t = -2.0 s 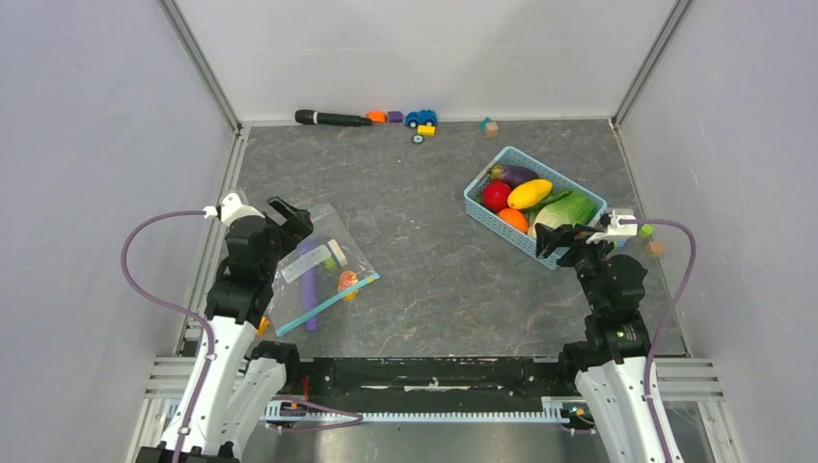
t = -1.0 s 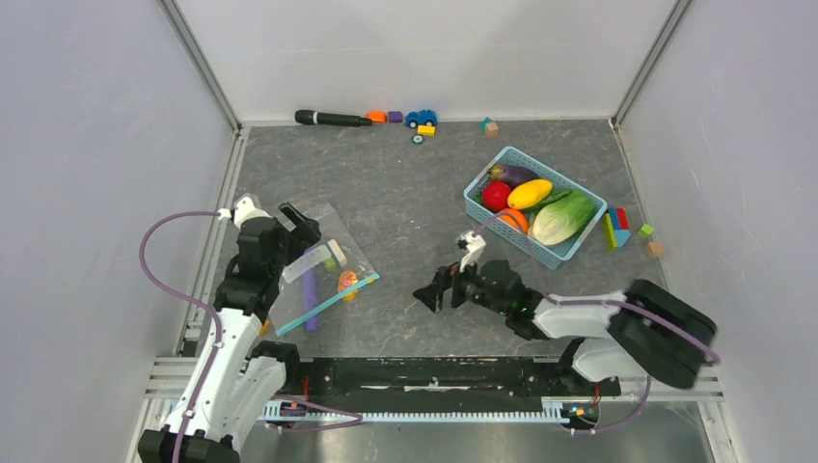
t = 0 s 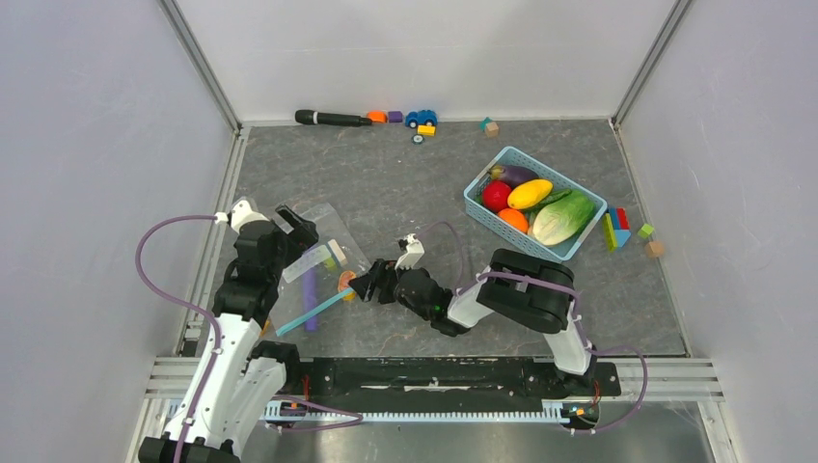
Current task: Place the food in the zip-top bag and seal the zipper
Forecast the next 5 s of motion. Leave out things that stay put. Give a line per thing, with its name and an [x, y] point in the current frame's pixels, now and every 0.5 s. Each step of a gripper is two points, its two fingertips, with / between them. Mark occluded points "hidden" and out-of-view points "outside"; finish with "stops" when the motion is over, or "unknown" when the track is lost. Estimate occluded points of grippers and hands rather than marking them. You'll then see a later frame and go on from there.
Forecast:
clear zip-top bag with blue zipper: [318, 266] [315, 265] [323, 253] [352, 242] [395, 233] [417, 224] [421, 218] stops
robot's left gripper: [284, 245]/[311, 224] [283, 247]/[311, 225] [290, 244]/[316, 224] [320, 236]/[345, 224] [379, 261]/[409, 271] [404, 271]/[435, 294] [404, 276]/[434, 299] [415, 273]/[446, 294] [410, 268]/[438, 284] [414, 268]/[435, 279] [416, 264]/[433, 271]
robot's right gripper: [350, 281]/[371, 279] [356, 280]/[361, 280] [363, 271]/[363, 271] [391, 251]/[391, 251] [453, 246]/[454, 245] [464, 234]/[465, 233] [461, 226]/[462, 226] [459, 228]/[460, 228] [459, 228]/[460, 228] [458, 229]/[459, 229] [452, 240]/[453, 239]

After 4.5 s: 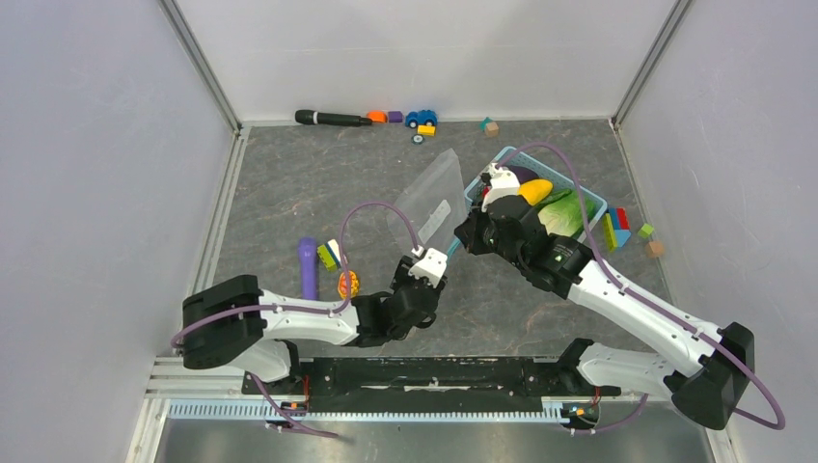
clear zip-top bag with blue zipper: [427, 215] [426, 221] [426, 226] [426, 233] [428, 240] [429, 241] [430, 237] [425, 233] [414, 237] [413, 251] [411, 250]
robot's left gripper: [415, 268]/[435, 278] [416, 264]/[433, 271] [422, 264]/[422, 264] [404, 259]/[404, 259] [429, 269]/[429, 269] [438, 272]/[438, 272] [438, 269]/[438, 269] [397, 247]/[397, 247] [373, 241]/[378, 242] [379, 247]/[395, 252] [385, 241]/[385, 241]
robot's right gripper: [458, 229]/[459, 229] [452, 240]/[453, 240] [441, 246]/[468, 235] [455, 263]/[479, 243] [438, 272]/[460, 249] [437, 274]/[458, 252] [451, 248]/[474, 241] [465, 246]/[465, 246] [437, 260]/[437, 260] [431, 264]/[431, 264] [435, 258]/[435, 258]

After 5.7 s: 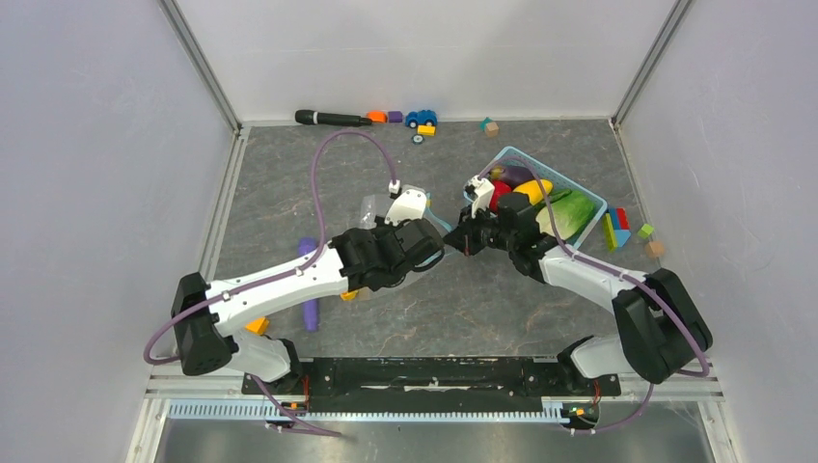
yellow mango: [529, 193] [529, 193] [529, 193] [529, 193] [529, 193] [528, 194] [529, 195] [533, 195] [507, 195] [454, 243] [435, 268]
robot's left gripper: [390, 241]/[390, 241] [392, 234]/[392, 234] [398, 234]/[398, 234] [402, 231]/[402, 231] stops
robot's right gripper: [444, 238]/[444, 238] [440, 234]/[448, 229] [445, 220]/[471, 203] [506, 206]/[543, 212] [516, 188]/[546, 205] [515, 183]/[540, 204] [517, 186]/[535, 203] [526, 191]/[540, 204] [501, 198]/[518, 200] [443, 262]/[451, 252] [437, 285]/[440, 274]

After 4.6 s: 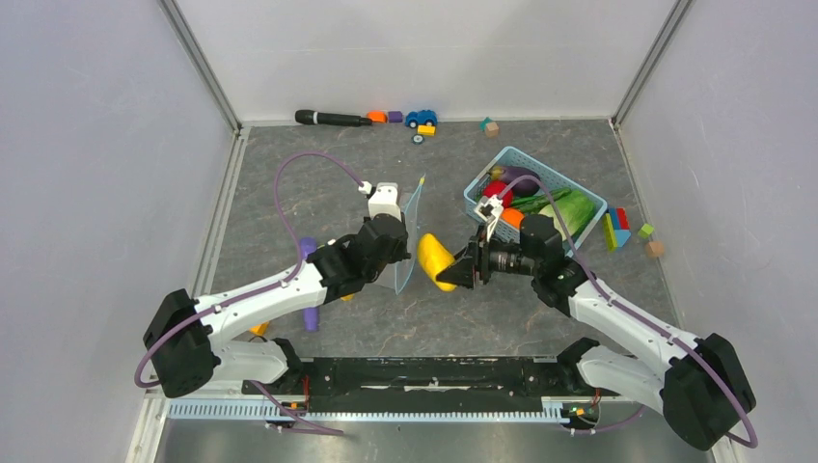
clear zip-top bag with blue zipper: [391, 243] [394, 244] [400, 247] [409, 241] [413, 245] [417, 249] [414, 249] [412, 249] stops
yellow mango: [437, 262] [435, 271] [426, 262] [432, 246] [417, 253] [401, 261] stops
robot's left gripper: [405, 233]/[405, 233] [407, 233]/[407, 233] [406, 237]/[406, 237] [415, 238]/[415, 238] [426, 245]/[426, 245] [419, 238]/[419, 238] [413, 243]/[413, 243] [409, 241]/[409, 241] [404, 239]/[404, 239] stops
robot's right gripper: [438, 275]/[445, 265] [436, 285]/[440, 275] [426, 275]/[432, 268] [428, 256]/[440, 252] [435, 224]/[451, 222] [433, 230]/[460, 218] [437, 230]/[462, 211] [476, 206]/[512, 197] [494, 206]/[529, 202] [486, 191]/[520, 189] [486, 192]/[519, 194]

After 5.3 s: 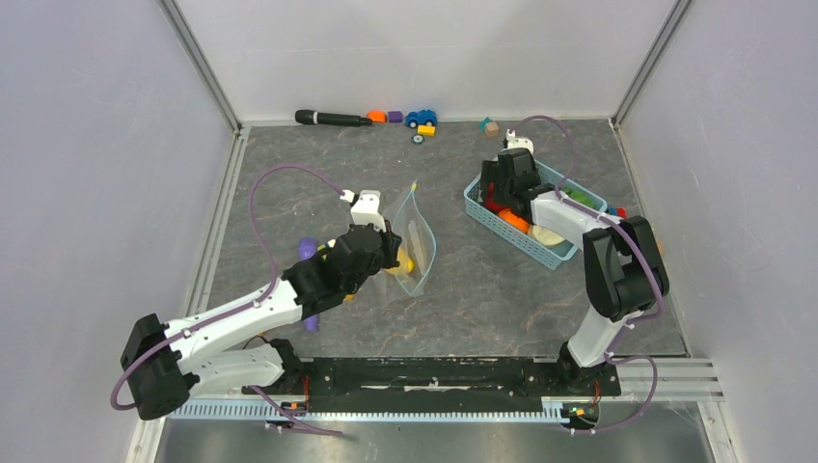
red apple: [496, 197] [501, 198] [505, 198] hidden [525, 183] [503, 191] [459, 214] [423, 234] [422, 233] [428, 226] [421, 241]
robot's right gripper: [486, 192]/[516, 194] [489, 191]/[513, 193] [499, 190]/[524, 192] [512, 184]/[539, 186] [516, 181]/[544, 181] [506, 184]/[532, 179] [466, 205]/[484, 189] [417, 242]/[429, 218] [412, 247]/[428, 224] [422, 228]/[445, 209] [417, 238]/[442, 214]

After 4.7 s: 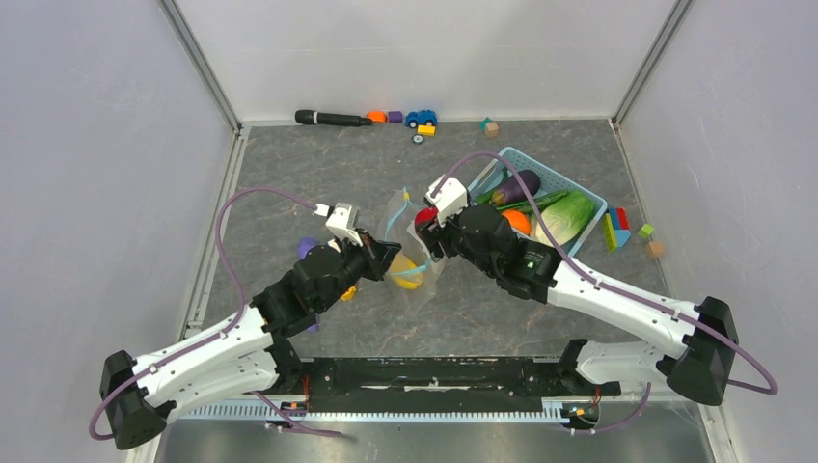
red apple: [429, 224] [412, 258] [404, 245] stops
purple eggplant: [516, 188] [516, 188] [516, 188] hidden [516, 188] [517, 188] [518, 188] [519, 186] [522, 183] [527, 170] [536, 162]
robot's right gripper: [422, 231]/[445, 211] [412, 243]/[440, 214] [411, 242]/[438, 210] [458, 203]/[496, 190] [492, 189]/[529, 192] [505, 177]/[531, 192] [503, 181]/[524, 199] [509, 179]/[525, 195] [513, 179]/[526, 193] [519, 169]/[533, 182] [529, 169]/[547, 177]

